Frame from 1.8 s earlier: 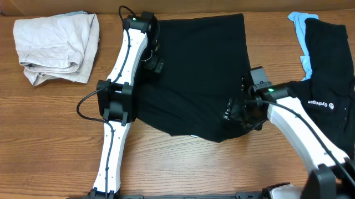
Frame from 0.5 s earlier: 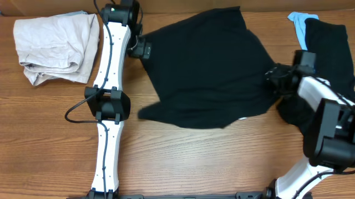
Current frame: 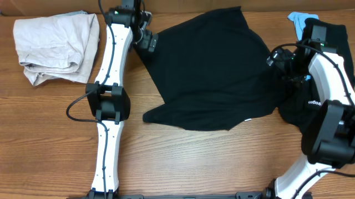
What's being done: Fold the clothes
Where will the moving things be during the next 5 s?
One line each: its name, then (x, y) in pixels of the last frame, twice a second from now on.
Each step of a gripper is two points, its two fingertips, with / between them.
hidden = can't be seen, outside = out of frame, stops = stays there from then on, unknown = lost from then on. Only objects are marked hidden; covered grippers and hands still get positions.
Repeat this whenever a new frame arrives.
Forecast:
black t-shirt: (212, 73) (212, 73) (204, 74) (175, 80) (175, 80) (179, 82) (196, 89) stops
robot's left gripper: (132, 42)/(154, 46) (141, 47)/(153, 51) (139, 59)/(140, 59) (105, 80)/(105, 80) (106, 80)/(106, 80) (106, 80)/(107, 80) (109, 81)/(109, 81) (102, 70)/(126, 65) (55, 31)/(93, 24) (59, 40)/(95, 34) (77, 36)/(110, 32)
robot's right gripper: (267, 63)/(287, 78) (257, 65)/(279, 78) (254, 70)/(275, 84) (232, 101)/(251, 111) (220, 112)/(229, 116) (244, 117)/(244, 117) (281, 125)/(281, 125) (279, 86)/(294, 97) (261, 111)/(280, 119) (222, 127)/(236, 132) (213, 145)/(227, 150)

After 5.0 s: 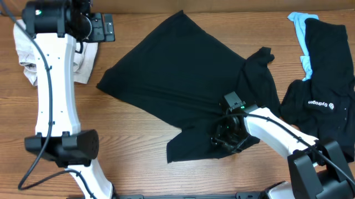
black t-shirt: (197, 90) (197, 92) (196, 94) (196, 95) (192, 98) (180, 105) (174, 108) (174, 107) (181, 102) (194, 94) (203, 89)
robot's left gripper: (77, 36)/(110, 32) (83, 41)/(114, 39) (124, 37)/(149, 45) (160, 50)/(178, 63) (146, 67)/(167, 75) (115, 93)/(140, 94) (112, 101)/(137, 100) (108, 73)/(133, 72) (95, 41)/(125, 39) (95, 41)/(124, 39) (94, 38)/(123, 37)
robot's right gripper: (213, 145)/(227, 150) (224, 163)/(239, 170) (234, 133)/(253, 143) (236, 114)/(256, 122) (237, 106)/(257, 114) (231, 82)/(250, 87) (220, 61)/(237, 63) (216, 54)/(227, 54) (216, 52)/(225, 52) (232, 51)/(232, 51) (271, 34)/(275, 36)

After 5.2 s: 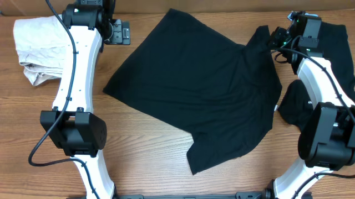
black t-shirt: (205, 88) (205, 88) (205, 88) (205, 88) (207, 88) (215, 86) (219, 86) (219, 86) (219, 86) (176, 91) (171, 91)
robot's left gripper: (94, 38)/(123, 37) (94, 38)/(123, 37) (94, 38)/(123, 37) (93, 37)/(123, 36) (93, 37)/(123, 36) (95, 39)/(124, 38) (122, 38)/(147, 46) (172, 66)/(189, 81) (163, 74)/(183, 86) (114, 87)/(138, 88) (103, 88)/(128, 86)
robot's right gripper: (273, 35)/(273, 35) (262, 33)/(273, 38) (258, 33)/(268, 36) (259, 40)/(259, 40) (271, 46)/(271, 46) (311, 54)/(320, 63) (293, 43)/(309, 58) (272, 53)/(296, 67) (271, 58)/(296, 73) (247, 76)/(271, 87) (234, 92)/(258, 102)

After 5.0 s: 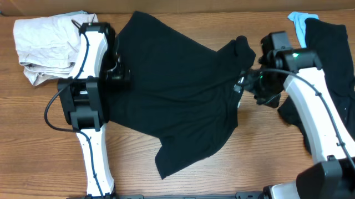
black t-shirt: (171, 91) (172, 91) (172, 91) (172, 91) (200, 93) (200, 93) (200, 93) (200, 93) (200, 93) (200, 95) (197, 94)
robot's left gripper: (103, 88)/(128, 86) (83, 36)/(117, 33) (62, 51)/(100, 50) (58, 51)/(97, 50) (55, 51)/(95, 50) (37, 63)/(82, 56) (75, 114)/(108, 102) (106, 133)/(126, 119) (113, 134)/(129, 121) (121, 132)/(124, 130) (116, 123)/(117, 123)
robot's right gripper: (234, 92)/(258, 102) (222, 123)/(243, 131) (226, 128)/(234, 132) (241, 128)/(241, 128) (281, 97)/(291, 108) (290, 94)/(307, 109) (275, 124)/(290, 140) (265, 129)/(280, 145) (259, 127)/(274, 141) (259, 131)/(274, 144) (248, 140)/(261, 152)

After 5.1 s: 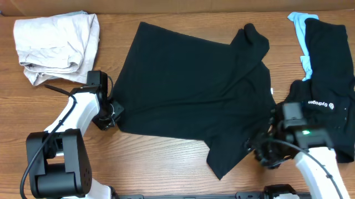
black t-shirt: (196, 93) (196, 93) (194, 92) (185, 87) (180, 87) (176, 88) stops
robot's left gripper: (116, 120)/(116, 120) (116, 119)/(116, 119) (115, 120)/(115, 120) (100, 103)/(100, 103) (90, 98)/(90, 98) (90, 93)/(90, 93) (96, 90)/(97, 89) (85, 83)/(105, 73) (82, 104)/(108, 92) (87, 101)/(111, 92) (97, 96)/(121, 90)
robot's right gripper: (242, 147)/(255, 158) (216, 166)/(228, 173) (222, 175)/(223, 175) (235, 156)/(236, 157) (258, 149)/(258, 149) (250, 124)/(250, 124) (243, 104)/(243, 104) (239, 100)/(241, 101) (228, 107)/(239, 111) (217, 125)/(228, 128) (222, 128)/(233, 132)

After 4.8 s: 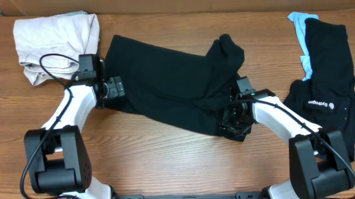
black t-shirt: (176, 88) (177, 89) (185, 99) (192, 102) (192, 102) (192, 102) (191, 102) (189, 100) (187, 99) (187, 99) (185, 101)
robot's left gripper: (96, 95)/(119, 88) (96, 99)/(120, 93) (93, 112)/(120, 107) (104, 69)/(131, 67) (113, 42)/(137, 44) (119, 55)/(141, 59) (130, 61)/(130, 61) (119, 57)/(119, 57) (118, 57)/(118, 57) (115, 55)/(115, 55) (111, 63)/(111, 63)
robot's right gripper: (220, 128)/(231, 131) (231, 126)/(242, 131) (252, 129)/(261, 136) (264, 92)/(280, 101) (274, 49)/(293, 56) (264, 51)/(284, 57) (266, 39)/(283, 43) (250, 42)/(265, 46) (231, 50)/(239, 52) (241, 48)/(241, 48) (245, 72)/(245, 73)

